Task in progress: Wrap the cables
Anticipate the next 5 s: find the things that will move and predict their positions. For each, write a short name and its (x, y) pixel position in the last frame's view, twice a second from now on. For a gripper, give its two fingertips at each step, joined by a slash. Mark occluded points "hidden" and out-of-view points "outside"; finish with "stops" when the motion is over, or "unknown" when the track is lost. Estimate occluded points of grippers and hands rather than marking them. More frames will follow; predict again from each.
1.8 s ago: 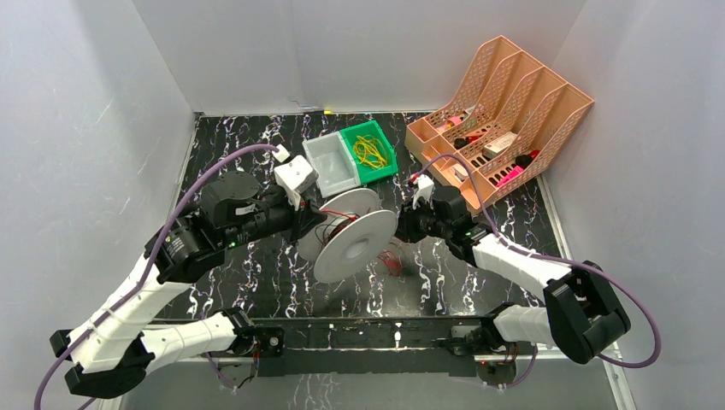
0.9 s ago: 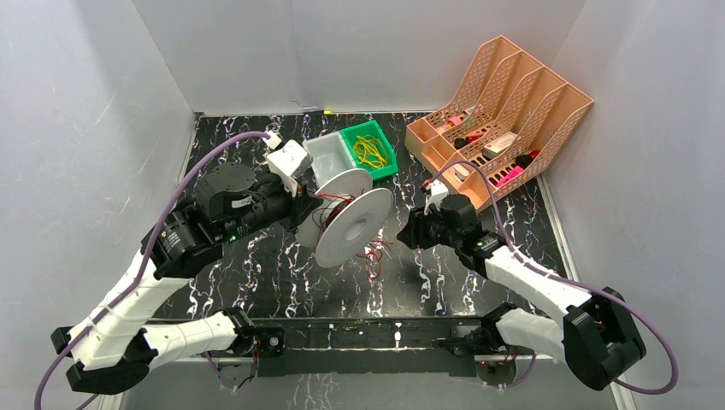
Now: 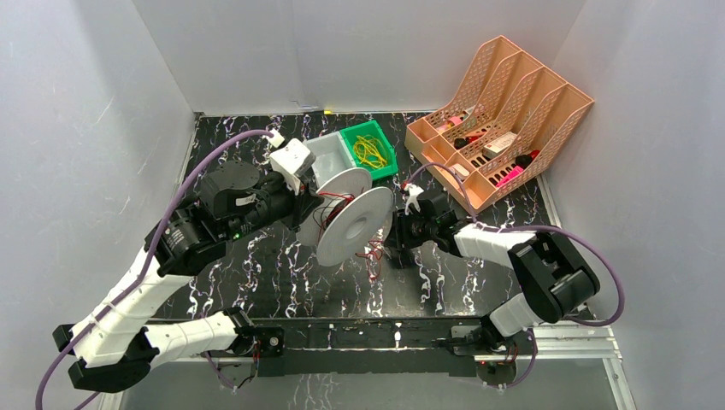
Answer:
white cable spool: (344, 216) (343, 213) (338, 171) (337, 153) (337, 177) (314, 219) (314, 235) (316, 230) (317, 222) (312, 198) (309, 176)
thin red cable: (356, 231) (354, 230) (342, 222) (347, 208) (360, 193) (362, 179) (356, 186) (354, 193) (352, 200) (340, 198) (331, 204)
robot's left gripper: (323, 196)/(325, 198) (322, 192)/(325, 194) (314, 151)/(317, 151) (312, 147)/(315, 148) (313, 167)/(315, 168) (302, 195)/(304, 196) (302, 220)/(304, 222) (298, 229)/(300, 230) (291, 209)/(294, 211) (274, 173)/(277, 174) (286, 156)/(288, 156)
robot's right gripper: (384, 243)/(393, 240) (389, 244)/(389, 244) (382, 257)/(382, 257) (374, 245)/(374, 245) (381, 182)/(381, 182) (415, 135)/(415, 135) (412, 102)/(412, 102) (461, 139)/(461, 139) (439, 195)/(439, 195) (399, 233)/(399, 233) (367, 260)/(367, 260)

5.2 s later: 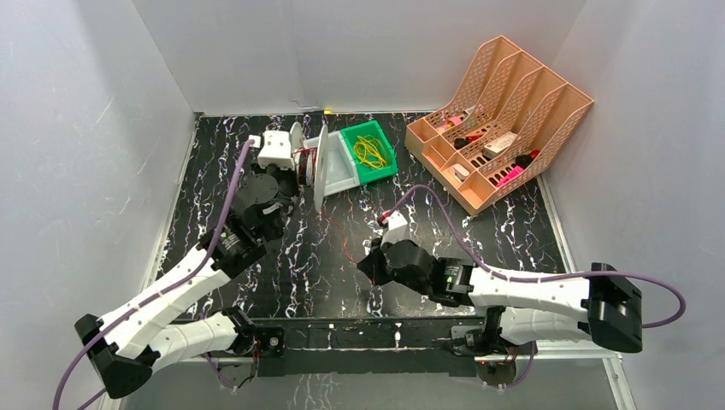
white cable spool: (308, 165) (315, 216) (320, 233) (326, 243) (332, 251) (341, 257) (351, 258) (351, 246) (345, 241) (333, 235) (316, 232)
thin red cable: (326, 207) (326, 216) (333, 219) (335, 229) (335, 243) (341, 247) (349, 248) hidden hidden (328, 241) (321, 242)
robot's left gripper: (287, 155)/(290, 155) (296, 168)/(299, 168) (303, 195)/(306, 196) (311, 214)/(313, 215) (316, 226)/(318, 228) (322, 233)/(324, 235) (330, 229)/(332, 231) (335, 213)/(336, 214) (324, 204)/(326, 203) (311, 213)/(313, 212) (289, 223)/(291, 221)
robot's right gripper: (360, 264)/(360, 264) (338, 248)/(338, 248) (331, 215)/(331, 215) (360, 181)/(360, 181) (373, 212)/(373, 212) (371, 245)/(371, 245) (375, 264)/(375, 264) (385, 269)/(385, 269) (386, 265)/(386, 265) (366, 271)/(366, 271) (341, 248)/(341, 248)

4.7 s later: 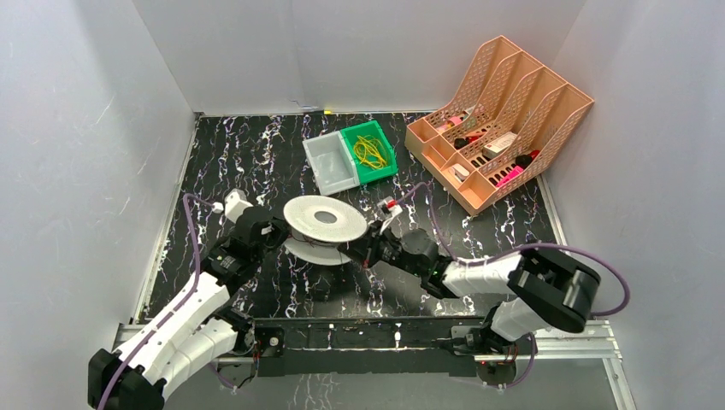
white cable spool: (324, 230) (308, 233) (304, 225) (301, 218) stops
thin red cable: (328, 241) (314, 242) (309, 235) (306, 231) hidden hidden hidden hidden hidden hidden hidden
robot's left gripper: (287, 224)/(289, 222) (273, 238)/(275, 236) (271, 238)/(279, 231) (274, 243)/(286, 231) (278, 251)/(292, 238) (279, 255)/(297, 241) (277, 251)/(296, 237) (268, 233)/(290, 218) (249, 209)/(280, 196) (239, 195)/(277, 189) (239, 201)/(278, 198)
robot's right gripper: (338, 246)/(338, 246) (324, 245)/(324, 245) (319, 232)/(319, 232) (316, 228)/(316, 228) (312, 229)/(312, 229) (309, 246)/(309, 246) (306, 248)/(310, 246) (313, 256)/(320, 254) (328, 244)/(339, 240) (354, 218)/(358, 217) (335, 237)/(335, 237)

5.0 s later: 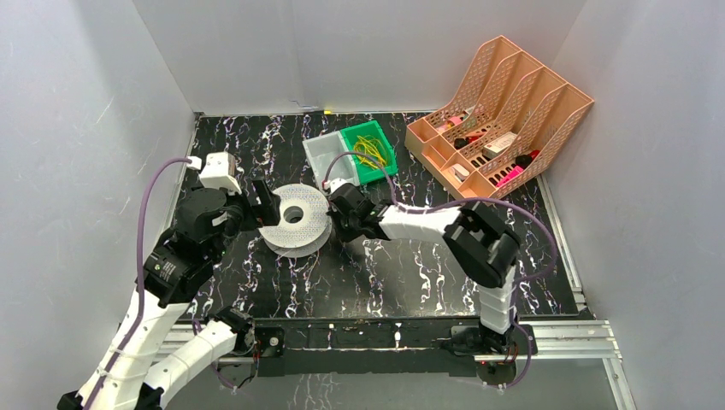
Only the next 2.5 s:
white cable spool: (296, 220) (277, 214) (269, 210) stops
robot's left gripper: (239, 199)/(279, 196) (235, 205)/(274, 203) (235, 205)/(275, 203) (232, 205)/(272, 202) (250, 205)/(289, 202) (263, 200)/(300, 199)
robot's right gripper: (338, 235)/(338, 235) (308, 236)/(308, 236) (290, 234)/(290, 234) (334, 208)/(343, 207) (393, 179)/(424, 181) (443, 185)/(478, 192)

